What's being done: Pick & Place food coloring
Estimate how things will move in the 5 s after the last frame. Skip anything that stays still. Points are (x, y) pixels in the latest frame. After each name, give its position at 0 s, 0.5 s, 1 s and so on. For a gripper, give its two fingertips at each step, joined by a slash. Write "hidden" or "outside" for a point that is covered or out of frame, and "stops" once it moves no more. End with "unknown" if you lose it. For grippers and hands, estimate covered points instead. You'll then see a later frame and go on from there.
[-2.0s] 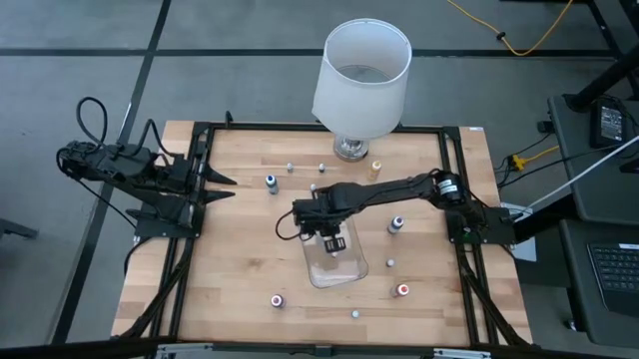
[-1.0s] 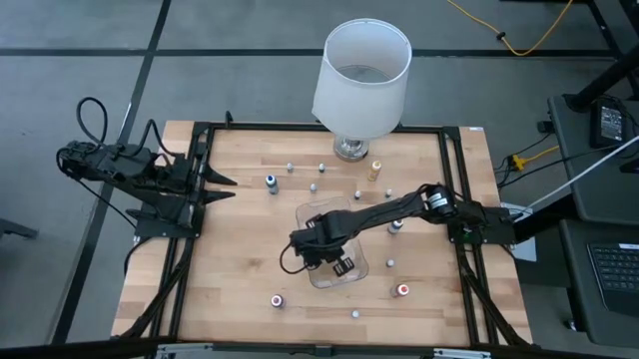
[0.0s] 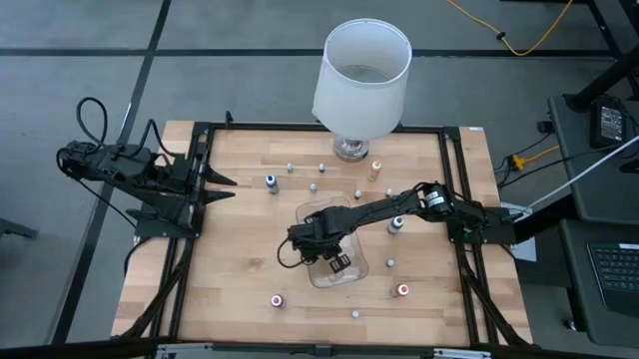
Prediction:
robot's right gripper: (327, 252)/(323, 245) (325, 242)/(322, 235) (362, 238)/(360, 230) (394, 264)/(394, 255) (388, 266)/(393, 250) (387, 266)/(393, 252) (390, 267)/(397, 254) (388, 265)/(392, 257) (390, 264)/(392, 260) (394, 261)/(395, 257) (388, 250)/(389, 245)

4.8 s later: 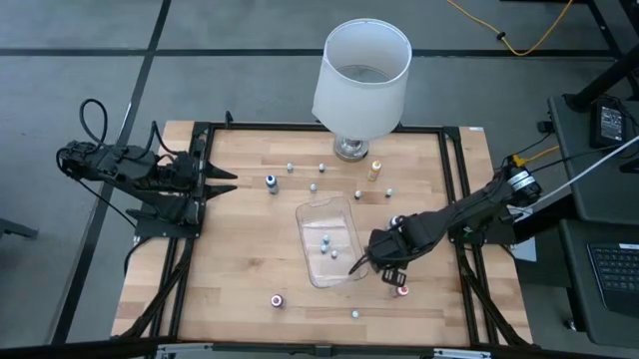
robot's right gripper: (393, 258)/(394, 253) (377, 231)/(377, 226) (341, 226)/(340, 221) (337, 238)/(336, 234) (337, 241)/(335, 237) (336, 240)/(335, 236) (335, 242)/(334, 237) (335, 242)/(334, 237) (336, 244)/(333, 235) (331, 237)/(328, 224) (360, 264)/(354, 253)

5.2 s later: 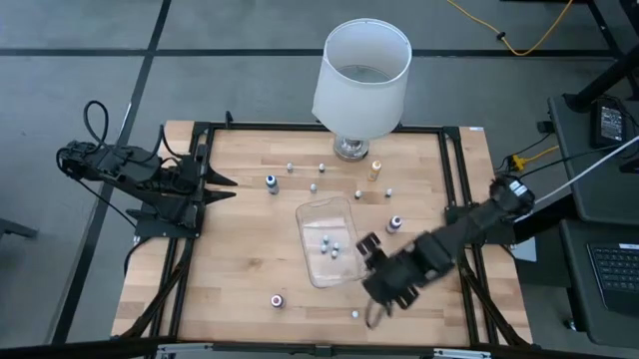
robot's right gripper: (375, 280)/(368, 271) (371, 309)/(365, 300) (366, 316)/(355, 300) (362, 321)/(353, 306) (358, 317)/(349, 303) (358, 318)/(350, 304) (357, 317)/(353, 310) (357, 316)/(354, 312) (361, 310)/(359, 306) (366, 312)/(364, 309) (357, 283)/(356, 279)

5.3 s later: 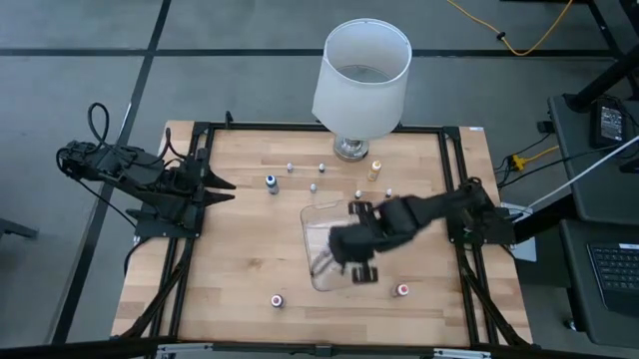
robot's left gripper: (238, 189)/(237, 196) (237, 189)/(237, 197) (238, 189)/(237, 197) (238, 189)/(237, 197) (237, 194)/(235, 201) (237, 194)/(235, 201) (237, 194)/(235, 201) (238, 186)/(237, 194) (240, 183)/(239, 191) (270, 144)/(274, 151) (291, 125)/(296, 131)
robot's right gripper: (349, 246)/(348, 242) (331, 225)/(331, 222) (326, 229)/(325, 226) (325, 227)/(325, 224) (311, 226)/(311, 223) (294, 226)/(294, 223) (294, 234)/(294, 231) (295, 230)/(295, 226) (322, 201)/(321, 197) (364, 171)/(365, 167) (365, 169)/(365, 165)

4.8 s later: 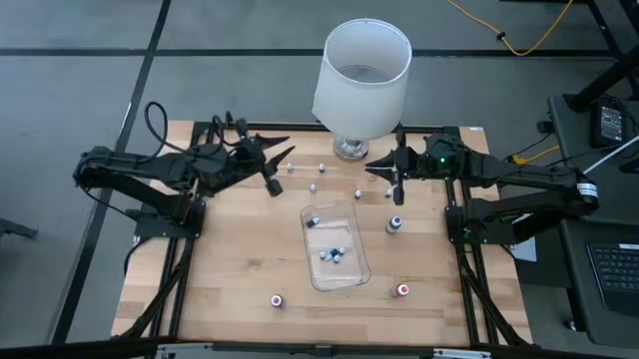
robot's left gripper: (290, 137)/(294, 145) (281, 115)/(287, 119) (290, 140)/(295, 146) (288, 153)/(297, 162) (286, 160)/(295, 169) (289, 163)/(293, 168) (292, 160)/(293, 161) (296, 165)/(297, 167) (325, 200)/(325, 202) (334, 216)/(333, 218) (332, 229)/(331, 231)

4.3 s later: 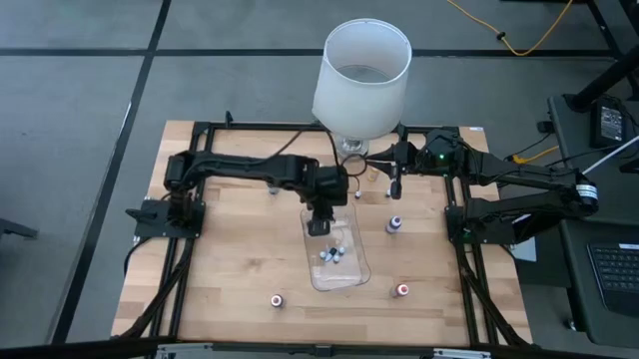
robot's left gripper: (333, 215)/(333, 217) (333, 222)/(332, 224) (331, 233)/(330, 235) (332, 233)/(330, 238) (334, 218)/(330, 226) (317, 162)/(317, 172) (309, 174)/(308, 182) (311, 180)/(309, 189) (316, 178)/(313, 189) (318, 182)/(315, 191) (314, 185)/(313, 188)

